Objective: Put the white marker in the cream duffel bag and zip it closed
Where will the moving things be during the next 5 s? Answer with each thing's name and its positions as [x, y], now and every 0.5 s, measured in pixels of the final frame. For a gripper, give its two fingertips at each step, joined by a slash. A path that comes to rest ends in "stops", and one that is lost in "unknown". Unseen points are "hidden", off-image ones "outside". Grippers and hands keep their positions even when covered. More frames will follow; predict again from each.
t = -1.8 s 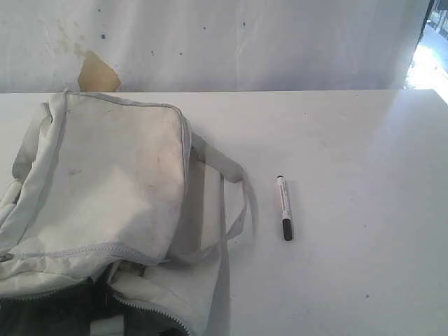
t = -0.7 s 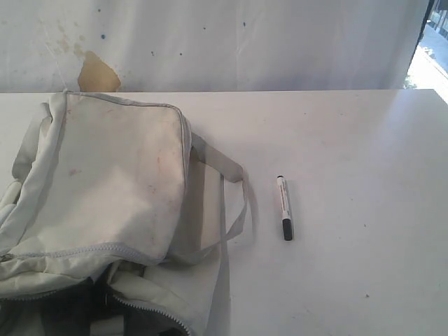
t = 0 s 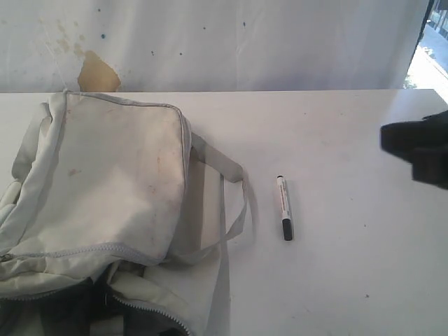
robot's left gripper: outside outside outside/[6, 241] outside outside outside outside outside outside outside outside
robot's right gripper: [381, 138]/[421, 129] [245, 229]/[280, 208] [116, 274]/[165, 246] [2, 327]/[79, 277] outside/[9, 301] outside outside/[10, 296] outside outside outside outside

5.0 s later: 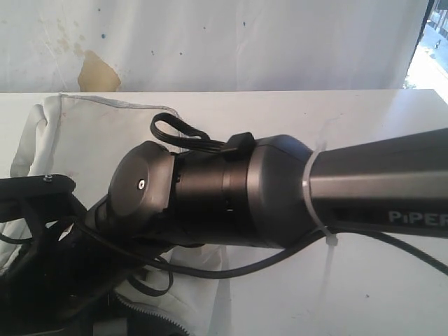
robot's left gripper: outside outside outside outside outside outside outside outside/[3, 237] outside/[12, 197] [57, 156]/[74, 206] [110, 165]/[132, 212]
robot's right gripper: outside outside [2, 303]/[14, 299] [55, 280]/[65, 277] [131, 242]/[139, 239] [179, 256]/[186, 253] [214, 210]/[221, 208] [206, 190]/[212, 188] [209, 198]/[215, 196] [206, 194]/[212, 191] [205, 192]/[211, 189]

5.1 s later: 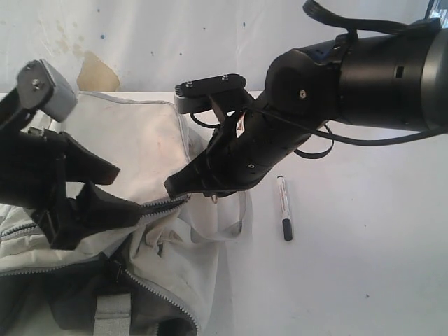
robot's left gripper: [120, 168]/[143, 217] [136, 190]/[154, 230] [140, 196]/[141, 198] [120, 201]/[121, 203] [104, 216]/[105, 218] [104, 216]/[105, 218] [95, 223]/[96, 225] [93, 228]/[93, 231] [93, 227]/[93, 229] [90, 190]/[102, 231] [97, 173]/[127, 232]
robot's right gripper: [205, 191]/[211, 189] [205, 191]/[211, 189] [201, 172]/[207, 169] [202, 143]/[208, 141] [209, 131]/[215, 130] [210, 123]/[216, 123] [208, 110]/[214, 110] [209, 90]/[214, 90] [202, 90]/[222, 89] [207, 124]/[240, 122] [230, 142]/[266, 134]

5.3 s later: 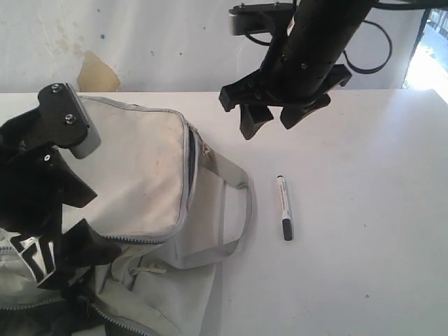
white marker: [284, 208] [284, 208] [284, 208] [284, 208] [284, 208] [284, 208] [284, 208] [284, 208] [285, 211] [289, 209] [285, 171]
robot's left gripper: [96, 196]/[119, 268] [135, 198]/[158, 274] [150, 215]/[159, 244] [159, 207]/[160, 210] [101, 131]/[103, 131] [28, 89]/[30, 88] outside outside stops
robot's right gripper: [242, 134]/[280, 125] [301, 158]/[340, 148] [330, 172]/[369, 165] [330, 187]/[369, 180] [312, 175]/[348, 172] [298, 175]/[331, 173] [283, 181]/[316, 183] [263, 191]/[291, 189] [274, 197]/[282, 196] [276, 199]/[284, 198] [272, 150]/[281, 151]

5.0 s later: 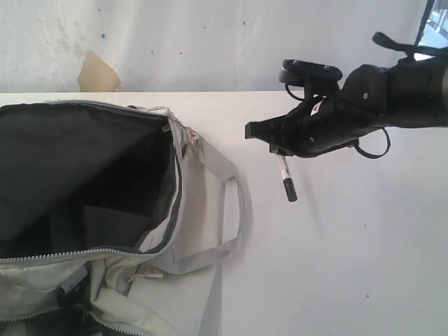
white marker: [285, 171] [229, 159] [166, 158] [136, 174] [139, 190] [139, 190] [139, 190] [139, 190] hidden hidden hidden
robot's left gripper: outside outside outside outside outside outside outside/[2, 120] [84, 161]/[86, 161] [86, 188]/[135, 210] [42, 151]/[103, 164] [38, 133]/[99, 129]
robot's right gripper: [272, 150]/[281, 151] [219, 131]/[228, 133] [150, 129]/[161, 131] [126, 155]/[136, 159] [105, 155]/[144, 165] [161, 148]/[172, 150] [242, 146]/[242, 146] [258, 144]/[258, 144] [258, 145]/[258, 145] [229, 140]/[243, 141] [198, 145]/[220, 147]

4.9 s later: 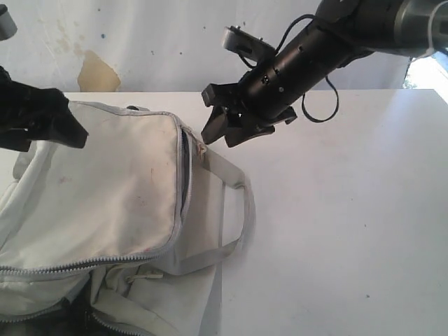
robot's left gripper: [34, 141]/[96, 138] [65, 117]/[120, 114] [94, 92]/[143, 90] [95, 87]/[145, 81] [96, 83]/[145, 78] [96, 83]/[145, 78] [96, 83]/[145, 78] [112, 69]/[152, 82] [129, 73]/[166, 87] [140, 96]/[171, 113] [165, 88]/[183, 118]
robot's right gripper: [202, 140]/[225, 143] [201, 142]/[222, 142] [203, 159]/[224, 152] [195, 150]/[216, 143] [190, 145]/[209, 142] [187, 154]/[204, 150] [190, 152]/[200, 150] [200, 157]/[210, 154] [201, 157]/[211, 155] [201, 161]/[211, 159] [201, 163]/[211, 161]

